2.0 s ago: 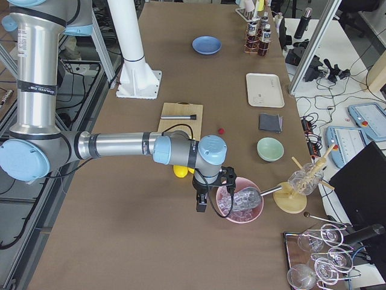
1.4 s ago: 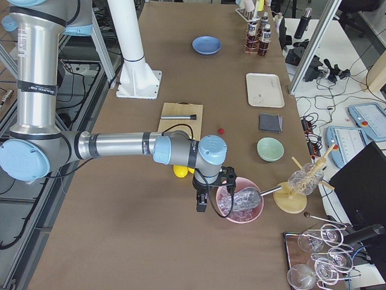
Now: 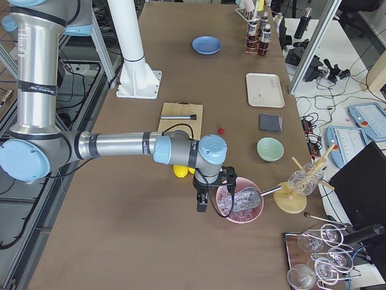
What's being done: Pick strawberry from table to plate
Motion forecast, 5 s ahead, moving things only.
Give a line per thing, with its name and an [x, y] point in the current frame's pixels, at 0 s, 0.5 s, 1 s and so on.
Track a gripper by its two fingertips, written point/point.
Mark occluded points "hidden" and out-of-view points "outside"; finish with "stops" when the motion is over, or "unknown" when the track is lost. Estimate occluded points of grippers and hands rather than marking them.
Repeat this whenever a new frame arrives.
blue plate: [207, 45] [207, 45] [207, 45] [207, 45] [207, 45] [207, 45] [207, 45] [210, 46] [213, 48] [216, 50] [220, 66]
robot's left gripper: outside outside outside [233, 3]/[228, 6] [229, 18]/[225, 21] [219, 32]/[216, 35] [212, 39]/[210, 41] [211, 41]/[209, 42] [211, 42]/[210, 42] [217, 45]/[217, 45] [224, 60]/[224, 60]
robot's right gripper: [199, 187]/[200, 208] [200, 187]/[200, 208] [202, 185]/[202, 207] [213, 178]/[218, 199] [219, 166]/[222, 185] [222, 157]/[221, 175] [223, 155]/[222, 173] stops

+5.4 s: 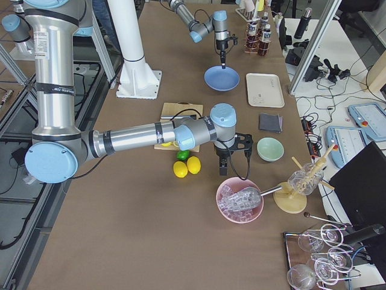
blue plate: [222, 78] [220, 82] [218, 86] stops
robot's left gripper: [223, 70]/[223, 70] [222, 75]/[222, 75] [220, 75]/[220, 77] [228, 62]/[227, 66] [238, 35]/[235, 40] [240, 10]/[236, 15] outside outside stops
robot's right gripper: [225, 155]/[224, 173] [226, 155]/[225, 173] [227, 155]/[226, 173] [233, 147]/[232, 164] [238, 132]/[236, 148] [235, 120]/[232, 134] [225, 118]/[223, 130] [218, 121]/[219, 132] [223, 124]/[224, 136] stops

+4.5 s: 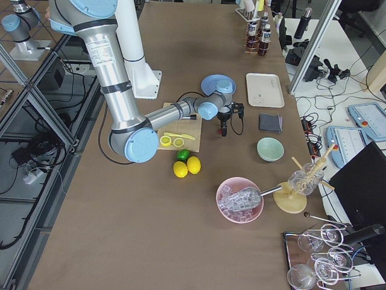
red strawberry: [221, 131] [221, 131] [222, 121] [223, 108] [221, 89] [219, 85] [218, 85] [218, 85] [218, 86] hidden hidden
robot's right gripper: [223, 124]/[224, 136] [221, 125]/[221, 135] [221, 125]/[221, 129] [224, 107]/[223, 111] [222, 89]/[221, 92] [219, 81]/[217, 85] [218, 85]/[217, 88] [218, 85]/[217, 88] [222, 79]/[219, 88] [239, 87]/[236, 97] [252, 113]/[253, 125]

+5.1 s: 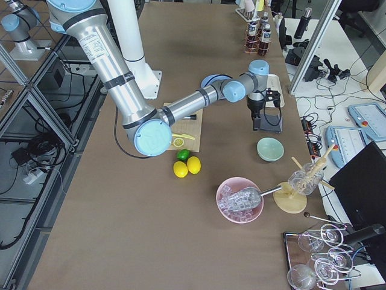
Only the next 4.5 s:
robot's right gripper: [253, 117]/[254, 130] [247, 152]/[254, 169] [232, 181]/[238, 201] [220, 194]/[224, 216] [218, 196]/[222, 218] stops

